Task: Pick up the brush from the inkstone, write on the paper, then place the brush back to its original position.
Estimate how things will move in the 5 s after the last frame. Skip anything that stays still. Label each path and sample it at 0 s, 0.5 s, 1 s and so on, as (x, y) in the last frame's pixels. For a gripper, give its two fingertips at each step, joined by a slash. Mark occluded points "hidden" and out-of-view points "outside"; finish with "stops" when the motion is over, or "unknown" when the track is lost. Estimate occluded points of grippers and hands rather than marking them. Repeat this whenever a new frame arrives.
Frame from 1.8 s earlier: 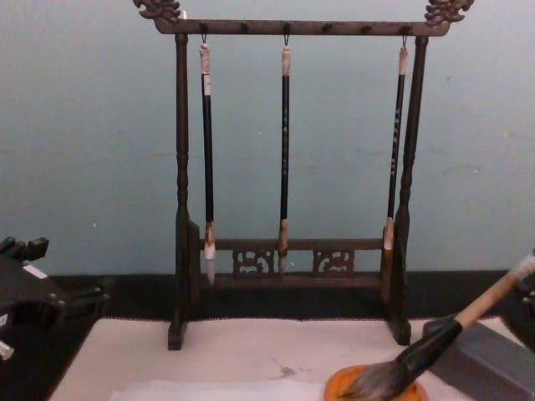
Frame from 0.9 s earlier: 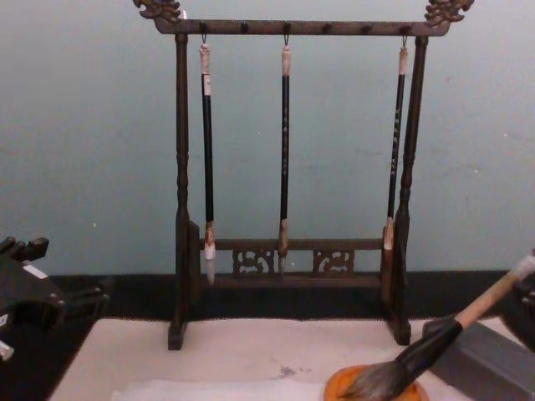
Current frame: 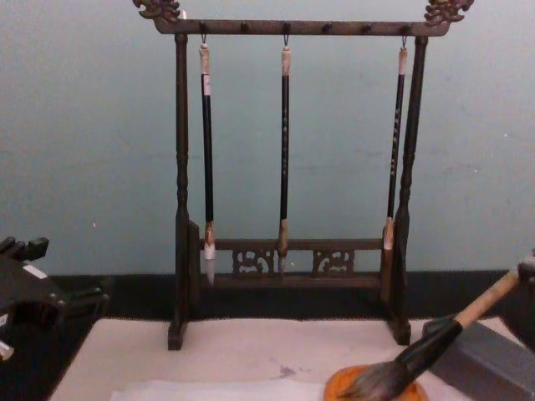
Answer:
large wooden calligraphy brush: (436, 338) (436, 338) (436, 338) (436, 338) (436, 338) (436, 338) (436, 338) (437, 339) (437, 340) (439, 315) (443, 272)
robot's right gripper: (522, 269)/outside outside outside (525, 247)/outside (499, 250)/(522, 306) (498, 250)/(519, 302) (502, 262)/(514, 291) (509, 272)/(513, 282) (509, 273)/(513, 283) (509, 268)/(513, 278) (513, 202)/(516, 212)

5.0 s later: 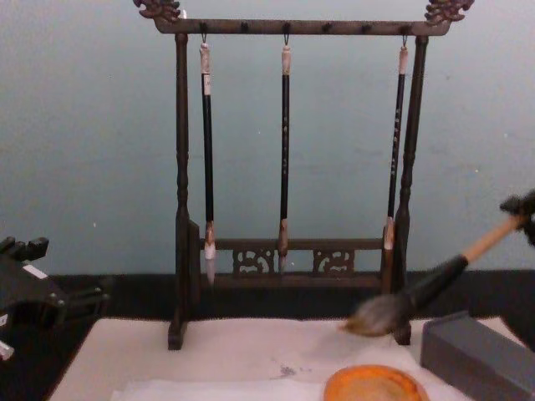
large wooden calligraphy brush: (443, 272) (414, 230) (370, 233) (335, 235) (335, 235) (335, 235) (335, 235) (308, 267) (280, 300) (284, 317) (290, 300)
robot's right gripper: (513, 202)/(516, 212) (453, 124)/(459, 131) (344, 113)/(353, 112) (316, 116)/(326, 113) (316, 117)/(326, 113) (316, 117)/(325, 114) (315, 117)/(325, 114) (251, 91)/(261, 88) (206, 164)/(218, 160) (254, 205)/(265, 199) (277, 179)/(286, 175)

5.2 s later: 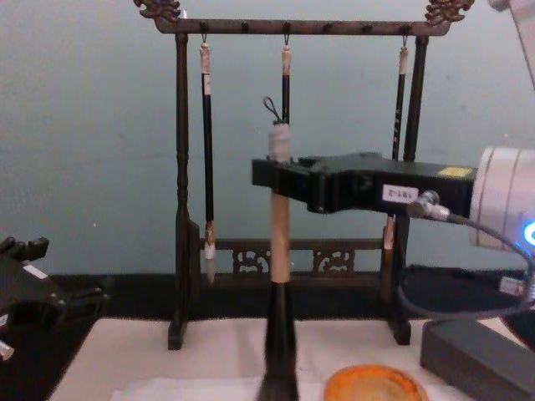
large wooden calligraphy brush: (280, 291) (220, 302) (225, 297) (231, 292) (237, 287) (262, 316) (286, 284) (311, 252) (343, 210) (368, 176) (380, 192)
robot's right gripper: (259, 163)/(269, 160) (202, 167)/(213, 164) (239, 182)/(250, 180) (269, 176)/(279, 173) (220, 154)/(230, 151) (239, 189)/(249, 185) (291, 178)/(300, 175) (293, 171)/(302, 168) (365, 65)/(375, 65) (374, 48)/(384, 48) (374, 50)/(384, 50)

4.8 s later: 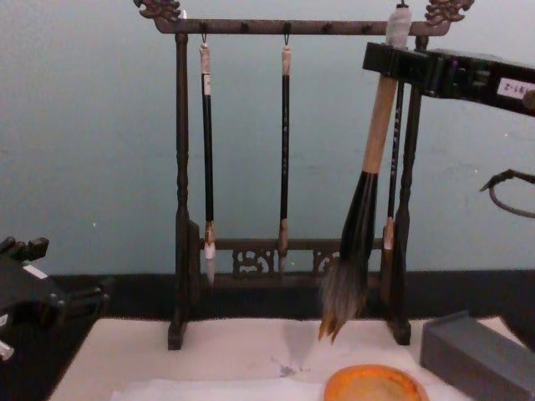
large wooden calligraphy brush: (368, 178) (399, 214) (430, 250) (441, 292) (438, 329) (438, 333) (435, 329) (435, 331) (438, 336) (438, 339) (438, 341)
robot's right gripper: (374, 50)/(383, 50) (423, 58)/(432, 63) (506, 135)/(512, 145) (507, 221)/(512, 231) (502, 249)/(508, 259) (501, 251)/(507, 260) (495, 248)/(502, 258) (494, 251)/(501, 260) (503, 262)/(509, 272) (503, 264)/(509, 274) (493, 253)/(513, 284)

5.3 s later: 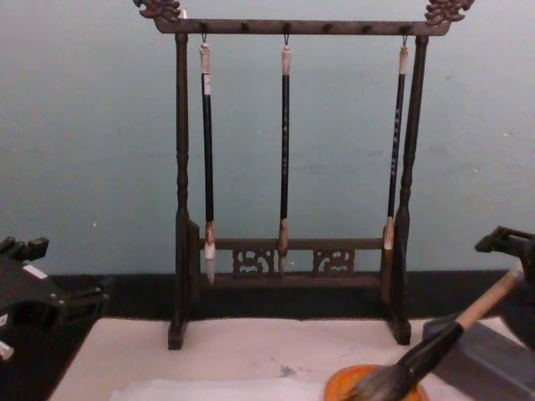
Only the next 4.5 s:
robot's right gripper: (489, 246)/(519, 290) (513, 240)/outside outside (524, 265)/outside (530, 285)/outside stops

